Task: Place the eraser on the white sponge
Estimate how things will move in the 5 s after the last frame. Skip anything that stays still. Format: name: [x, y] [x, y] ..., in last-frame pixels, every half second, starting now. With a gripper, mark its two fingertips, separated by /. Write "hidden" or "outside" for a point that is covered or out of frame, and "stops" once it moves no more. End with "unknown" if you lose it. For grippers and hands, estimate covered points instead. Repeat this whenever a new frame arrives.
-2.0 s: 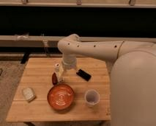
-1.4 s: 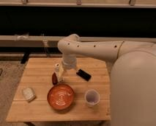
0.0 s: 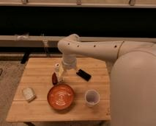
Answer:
black eraser: [84, 75] [84, 75] [84, 75] [84, 75] [83, 75] [80, 72] [77, 68] [67, 69] [52, 73] [43, 75] [45, 74]
clear plastic bottle: [59, 73] [59, 73] [59, 73] [59, 73] [59, 73] [59, 73] [59, 73] [56, 74] [50, 76] [46, 74] [46, 73]
reddish-brown sweet potato: [55, 79] [55, 79] [55, 79] [55, 79] [55, 79] [55, 79] [55, 79] [55, 79] [55, 80] [57, 81] [58, 81]
robot's right gripper: [60, 78]/[76, 71] [64, 77]/[78, 70] [74, 75]/[86, 69] [77, 77]/[88, 71] [80, 76]/[87, 72] [82, 74]/[84, 74] [77, 68]/[78, 67] [66, 70]/[66, 69] [48, 74]/[48, 73] [42, 76]/[43, 75] [44, 75]/[44, 74]

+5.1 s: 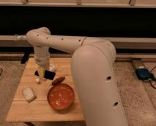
black eraser: [45, 74] [45, 74] [39, 77] [30, 81] [26, 86] [22, 90] [23, 90] [24, 91] [25, 92] stops
robot's right gripper: [44, 75]/[45, 74] [44, 75]/[44, 74] [38, 77]/[38, 77] [29, 82]/[29, 82] [25, 87]/[25, 86] [19, 94]/[19, 93] [21, 93]/[21, 92] [23, 93]/[23, 91] [23, 98]/[25, 88] [23, 100]/[26, 87] [24, 99]/[27, 86]

